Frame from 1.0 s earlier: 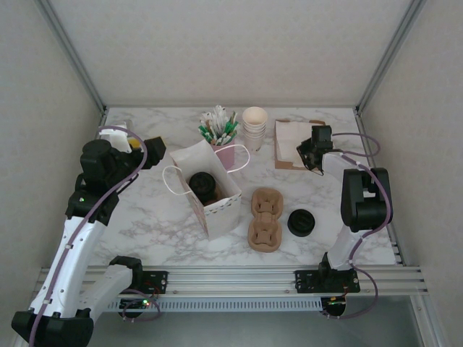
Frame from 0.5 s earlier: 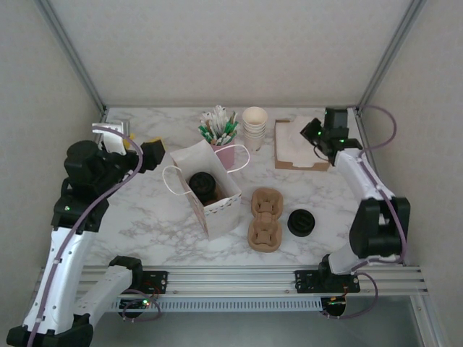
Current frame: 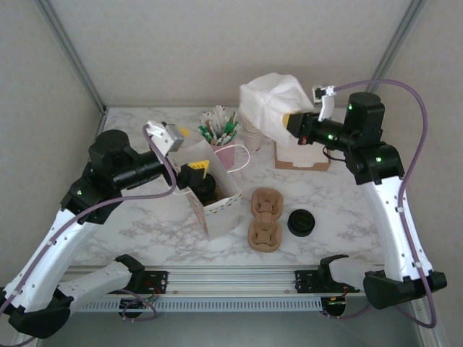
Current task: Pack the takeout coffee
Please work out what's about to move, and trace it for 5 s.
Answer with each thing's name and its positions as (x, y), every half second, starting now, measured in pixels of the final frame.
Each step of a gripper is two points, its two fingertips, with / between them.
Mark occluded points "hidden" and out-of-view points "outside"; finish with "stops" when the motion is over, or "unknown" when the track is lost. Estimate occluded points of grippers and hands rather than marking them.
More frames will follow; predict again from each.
white paper napkin: (275, 108) (245, 140) (237, 154) (234, 154) (231, 150) (225, 156) (220, 160) (215, 161) (216, 157) (214, 149) (213, 141)
robot's left gripper: (191, 134)/(211, 162) (210, 140)/(223, 179) (215, 140)/(225, 178) (220, 154)/(225, 171) (210, 164)/(211, 165) (205, 166)/(206, 166) (208, 155)/(209, 156) (213, 154)/(213, 155) (217, 151)/(217, 152) (206, 140)/(220, 163) (159, 142)/(187, 161)
robot's right gripper: (285, 119)/(285, 119) (262, 151)/(263, 151) (252, 168)/(252, 168) (244, 170)/(244, 170) (235, 167)/(243, 156) (244, 147)/(260, 133) (217, 162)/(228, 148) (213, 173)/(218, 156) (210, 184)/(210, 169) (210, 174)/(210, 173) (211, 151)/(211, 151)

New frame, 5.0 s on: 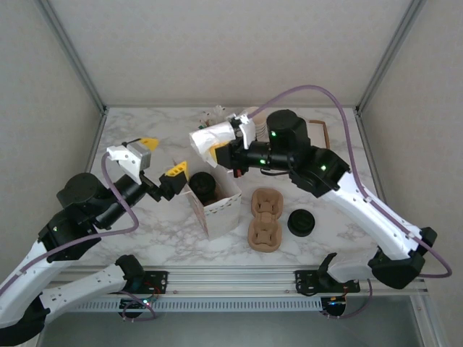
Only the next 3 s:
white paper napkin: (213, 141) (204, 157) (202, 174) (203, 181) stops
robot's left gripper: (159, 142)/(187, 161) (124, 147)/(156, 149) (119, 150)/(151, 150) (122, 148)/(157, 149) (82, 153)/(114, 136) (105, 182)/(131, 169) (122, 176)/(148, 169)
robot's right gripper: (211, 152)/(212, 151) (210, 172)/(211, 171) (205, 179)/(217, 172) (215, 170)/(228, 161) (272, 137)/(308, 125) (318, 161)/(346, 166) (311, 173)/(335, 178)

